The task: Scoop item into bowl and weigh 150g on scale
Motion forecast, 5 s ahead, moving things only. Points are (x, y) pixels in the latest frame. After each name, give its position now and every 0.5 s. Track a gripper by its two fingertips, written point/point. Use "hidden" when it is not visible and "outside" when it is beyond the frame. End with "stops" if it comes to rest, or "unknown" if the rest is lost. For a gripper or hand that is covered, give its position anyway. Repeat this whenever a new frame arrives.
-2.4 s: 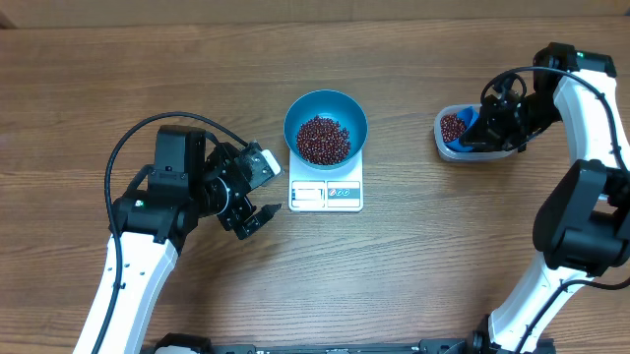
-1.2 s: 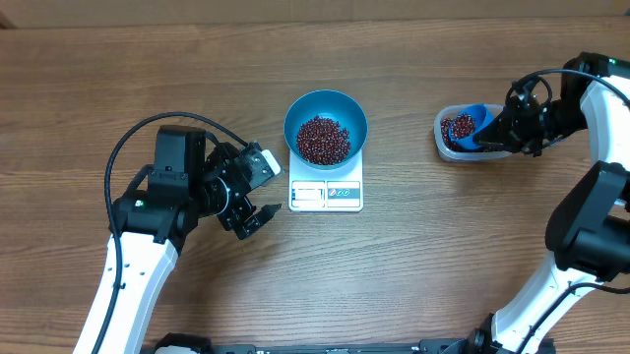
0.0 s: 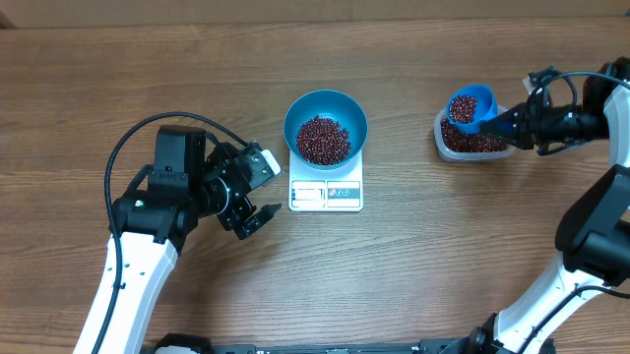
blue plastic scoop: (475, 110) (435, 101) (395, 91) (355, 103) (338, 124) (336, 123) (337, 117) (326, 115) stops
robot's right gripper: (481, 129)/(481, 129) (458, 103)/(458, 103) (406, 112)/(406, 112) (367, 125)/(367, 125) (354, 144)/(354, 144) (354, 138)/(354, 138) (349, 138)/(349, 138) (343, 143)/(343, 143) (350, 139)/(350, 139) stops

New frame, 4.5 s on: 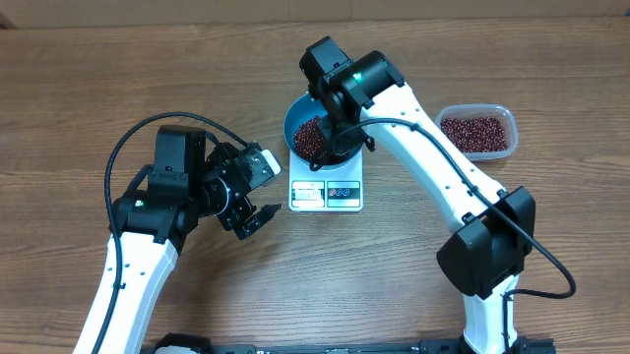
blue plastic scoop: (328, 113) (327, 113) (327, 113) hidden hidden hidden hidden (480, 136) stops
robot's right gripper: (353, 136)/(353, 136) (352, 136)/(352, 136) (354, 134)/(354, 134) (376, 124)/(376, 124) (455, 120)/(455, 120) (484, 135)/(485, 136) (477, 153)/(477, 153) (475, 146)/(475, 146) (476, 154)/(476, 154) (466, 156)/(466, 156) (460, 155)/(460, 155)

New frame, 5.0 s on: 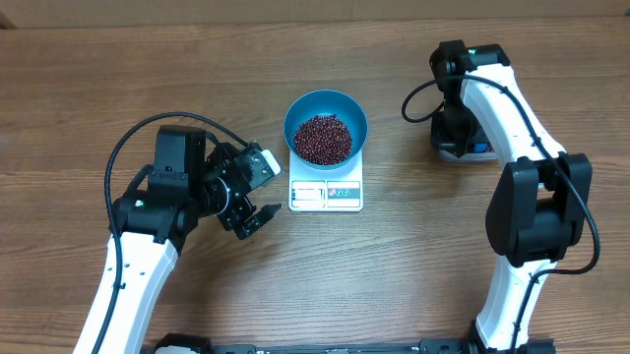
blue plastic scoop: (476, 137) (471, 136) (468, 136) (469, 135) (471, 132) (476, 131) (477, 128) (479, 114) (464, 99) (421, 97) (378, 95)
robot's right gripper: (459, 154)/(459, 154) (452, 149)/(452, 149) (457, 146)/(457, 146) (459, 143)/(459, 143) (472, 141)/(473, 141) (478, 140)/(478, 140) (483, 140)/(483, 140) (482, 135)/(482, 135) (487, 101)/(487, 101) (429, 104)/(429, 104) (389, 109)/(389, 109)

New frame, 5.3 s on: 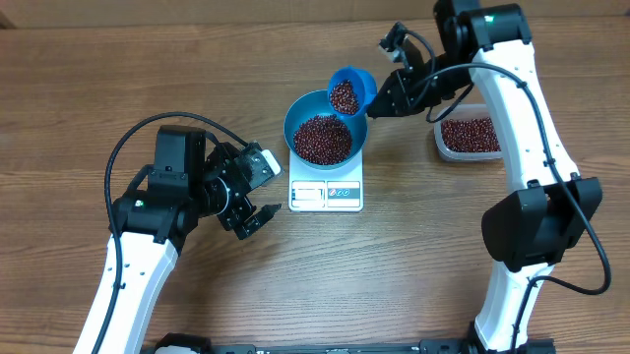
blue plastic scoop: (355, 94) (343, 110) stops
robot's right gripper: (372, 114)/(372, 114) (357, 129)/(357, 129) stops

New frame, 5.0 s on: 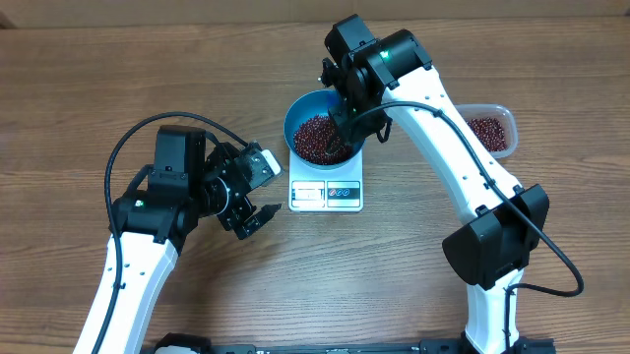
blue plastic scoop: (344, 114) (345, 111) (345, 111) (345, 111) (345, 111) (345, 112) (345, 112) (343, 104) (388, 92) (430, 91) (462, 98)
robot's right gripper: (356, 132)/(356, 132) (359, 129)/(359, 129) (360, 129)/(360, 129) (360, 129)/(360, 129) (358, 130)/(358, 130) (349, 137)/(349, 137) (357, 131)/(357, 131) (351, 124)/(351, 124) (400, 106)/(400, 106) (451, 102)/(451, 102) (479, 117)/(479, 117)

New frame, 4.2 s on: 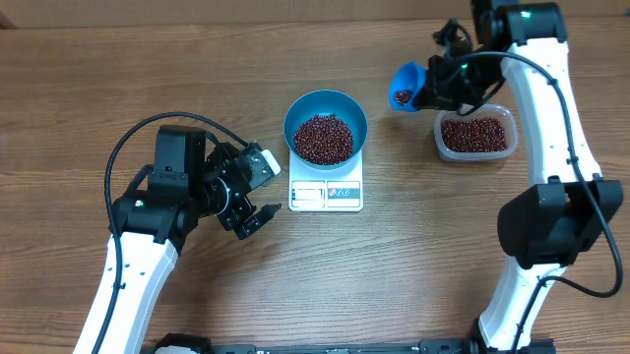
blue plastic scoop: (411, 88) (443, 94) (475, 100) (502, 105) hidden hidden hidden (424, 83) (358, 94) (350, 98) (343, 103)
robot's right gripper: (419, 105)/(419, 105) (467, 109)/(467, 109) (486, 118)/(486, 118) (505, 120)/(505, 120) (514, 120)/(514, 120) (496, 117)/(496, 117) (495, 115)/(495, 115) (428, 105)/(428, 105) (371, 116)/(371, 116) (360, 121)/(360, 121) (356, 125)/(356, 125)

